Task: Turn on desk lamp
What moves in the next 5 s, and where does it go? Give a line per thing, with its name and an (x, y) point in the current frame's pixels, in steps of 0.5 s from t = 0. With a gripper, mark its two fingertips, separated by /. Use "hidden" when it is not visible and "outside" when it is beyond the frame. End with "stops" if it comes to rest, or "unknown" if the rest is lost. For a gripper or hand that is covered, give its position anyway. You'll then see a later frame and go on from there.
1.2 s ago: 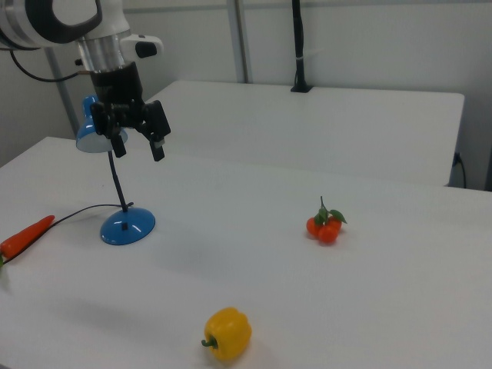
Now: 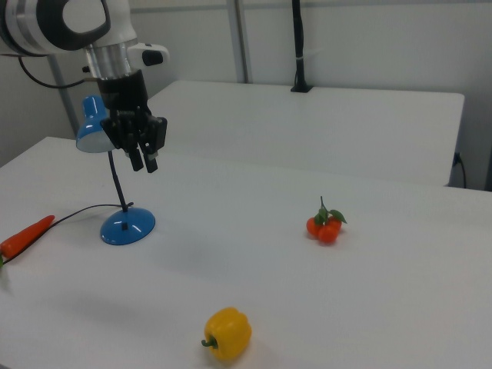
gripper: (161, 169)/(147, 168) (157, 170)/(156, 170) (151, 184)/(150, 184) (148, 209)/(147, 209) (141, 219)/(140, 219) (139, 221)/(138, 222) (134, 222)/(134, 222) (132, 221)/(132, 221) (134, 222)/(134, 222) (135, 221)/(135, 221) (134, 225)/(134, 225)

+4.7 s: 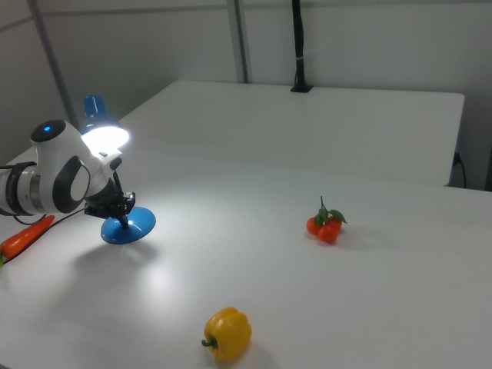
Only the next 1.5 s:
gripper: (135, 221)/(135, 221) (134, 228)/(134, 228) (153, 223)/(153, 223) (150, 176)/(150, 176)

